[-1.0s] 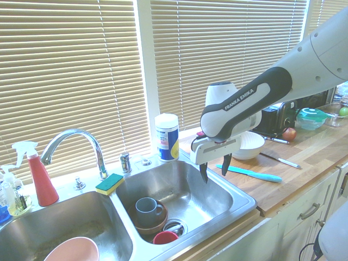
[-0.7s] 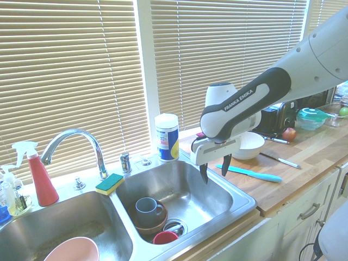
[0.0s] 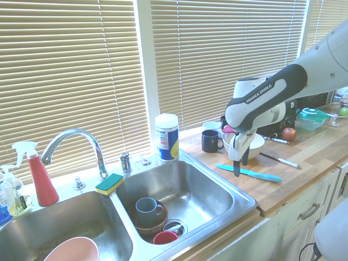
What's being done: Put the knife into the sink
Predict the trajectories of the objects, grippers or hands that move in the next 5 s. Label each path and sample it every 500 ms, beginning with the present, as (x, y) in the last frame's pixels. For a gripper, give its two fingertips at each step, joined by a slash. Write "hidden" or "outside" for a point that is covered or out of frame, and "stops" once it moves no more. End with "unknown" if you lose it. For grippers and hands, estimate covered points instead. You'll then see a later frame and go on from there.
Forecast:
blue knife: (250, 173) (250, 173) (250, 173) (250, 173) (249, 174) (249, 173) (249, 168) (246, 159) (233, 152) (212, 166) (195, 194)
robot gripper: (237, 176)/(245, 165) (252, 180)/(258, 169) (253, 183)/(259, 171) (252, 182)/(258, 172) (253, 181)/(257, 173) (254, 178)/(257, 173) (253, 172)/(256, 167) (250, 163)/(254, 157) (236, 156)/(241, 151) (213, 171)/(218, 166) (196, 200)/(201, 195)

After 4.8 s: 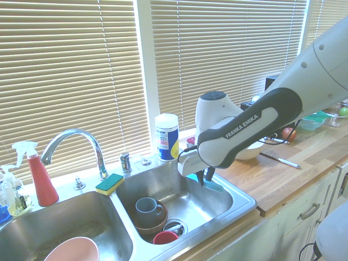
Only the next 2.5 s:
blue knife: (201, 180) (187, 213) (184, 217) (185, 221) stops
robot gripper: (202, 186)/(208, 181) (186, 219)/(192, 214) (184, 223)/(190, 219) (185, 227)/(191, 222) (190, 232)/(196, 228) (184, 231)/(197, 225)

